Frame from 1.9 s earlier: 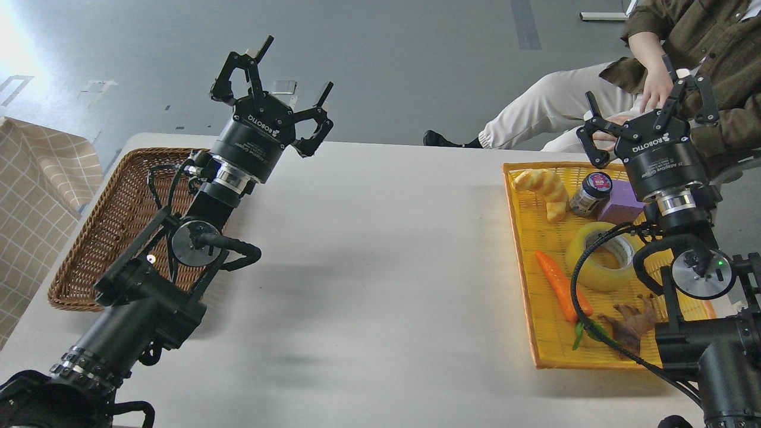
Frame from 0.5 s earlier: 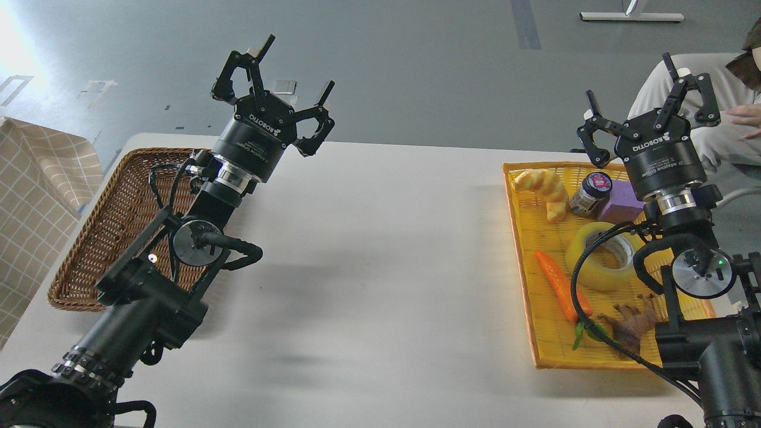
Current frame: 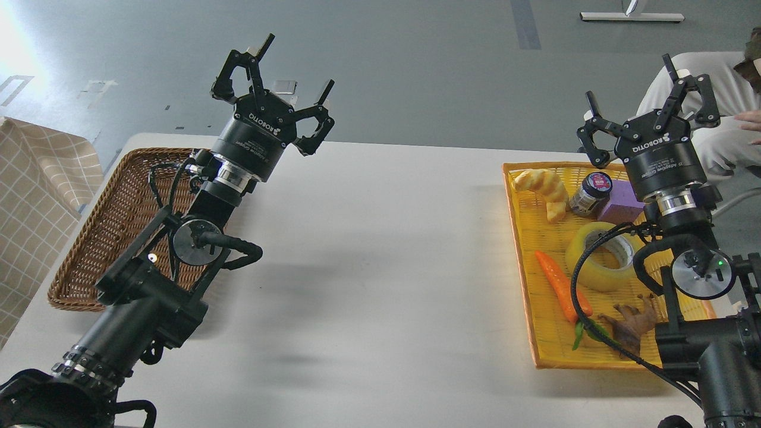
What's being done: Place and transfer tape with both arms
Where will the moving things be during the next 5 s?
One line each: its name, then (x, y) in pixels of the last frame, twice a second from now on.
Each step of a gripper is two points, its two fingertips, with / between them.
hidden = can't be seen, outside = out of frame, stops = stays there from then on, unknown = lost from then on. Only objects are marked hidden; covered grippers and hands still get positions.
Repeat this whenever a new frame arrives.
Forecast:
robot's right gripper: (664, 58)/(593, 91) (663, 59)/(593, 92) (661, 55)/(590, 89) (648, 60)/(591, 107) (675, 73)/(657, 124) (631, 127)/(657, 157) (618, 177)/(662, 189) (627, 217)/(676, 218) (626, 238)/(669, 238) (611, 247)/(643, 246) (617, 251)/(634, 251)

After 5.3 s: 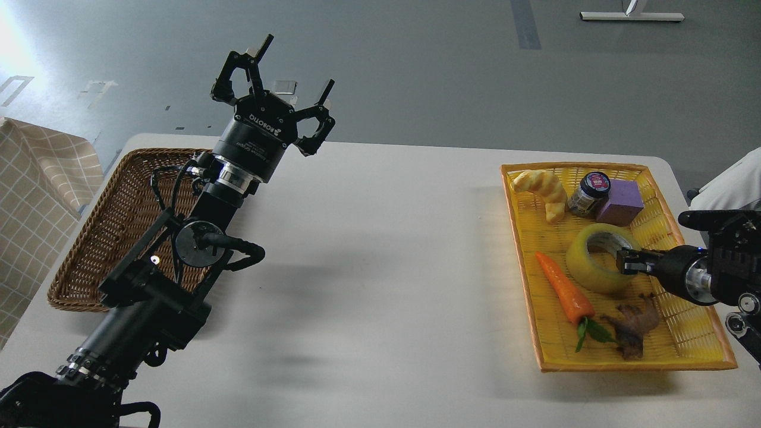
yellow tape roll: (603, 258) (607, 192) (556, 151) (465, 156) (400, 197) (381, 233) (383, 246) (387, 246) stops
robot's right gripper: (626, 252)/(626, 252) (631, 208)/(631, 208) (621, 119)/(621, 119) (483, 139)/(483, 139) (413, 187)/(413, 187) (402, 220)/(402, 220) (400, 232)/(401, 231) (403, 233)/(409, 231) (393, 239)/(419, 227) (373, 231)/(412, 209) (438, 179)/(480, 168)

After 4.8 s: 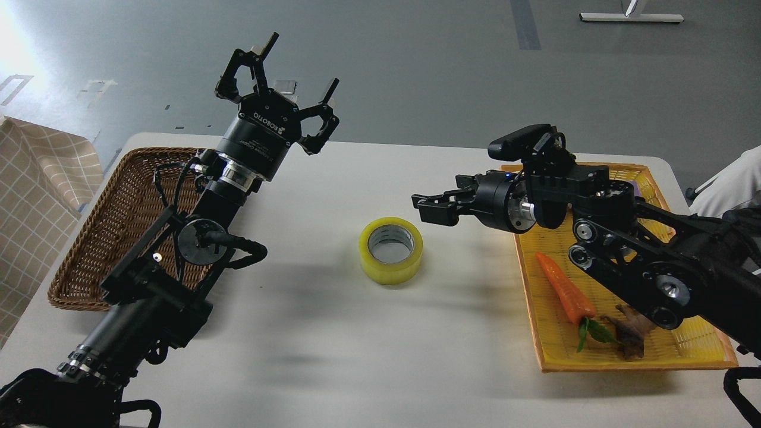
robot's left gripper: (274, 38)/(329, 78) (277, 39)/(332, 81) (288, 43)/(340, 86) (291, 39)/(343, 83) (324, 40)/(363, 94) (370, 41)/(367, 82) (399, 118)/(365, 128) (402, 177)/(362, 159) (384, 192)/(346, 166) (400, 222)/(364, 195) (395, 232)/(359, 207)
robot's right gripper: (413, 201)/(453, 183) (466, 144)/(498, 156) outside/(608, 35) (715, 20)/(631, 59) (713, 65)/(632, 90) (711, 90)/(634, 113) (710, 100)/(633, 122) (707, 106)/(632, 127) (706, 107)/(631, 128) (703, 111)/(629, 132) (703, 115)/(629, 136)

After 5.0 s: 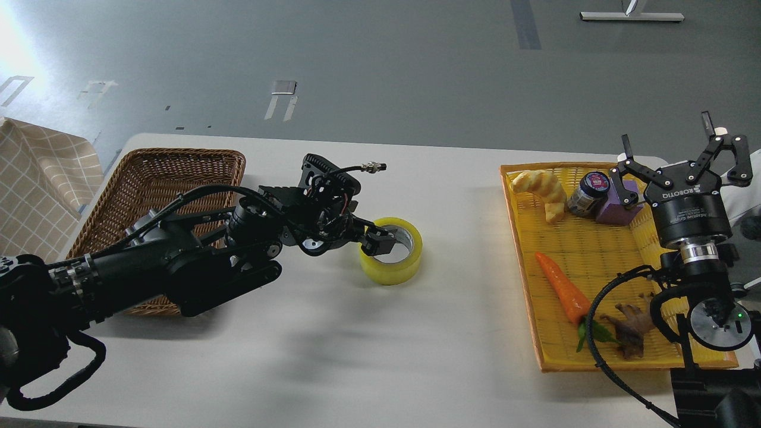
yellow tape roll: (390, 250) (390, 250) (393, 246) (393, 214) (313, 143) (214, 147) (170, 191) (155, 218) (151, 228) stops
robot's left gripper: (395, 232)/(359, 207) (389, 238)/(357, 218) (380, 243)/(380, 243) (394, 190)/(394, 190) (297, 128)/(297, 128) (191, 132)/(191, 132) (145, 181)/(145, 181) (135, 208)/(135, 208) (133, 218)/(133, 218) (149, 223)/(128, 218) (155, 216)/(116, 209)
robot's right gripper: (703, 115)/(629, 136) (702, 117)/(629, 138) (701, 121)/(629, 141) (701, 123)/(628, 143) (701, 123)/(629, 143) (696, 122)/(624, 143) (677, 124)/(608, 146) (677, 125)/(608, 147) (675, 129)/(607, 151) stops

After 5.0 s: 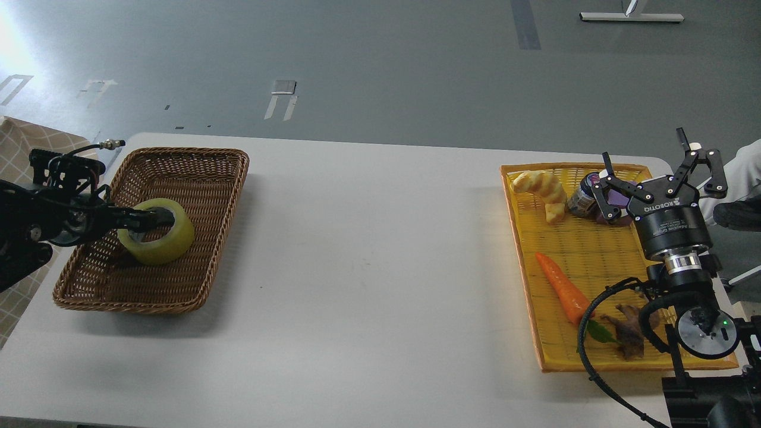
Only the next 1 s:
robot's left gripper: (155, 218)/(116, 210) (175, 10)/(141, 38) outside
robot's right gripper: (677, 132)/(609, 153) (677, 128)/(609, 150) (687, 78)/(612, 104)

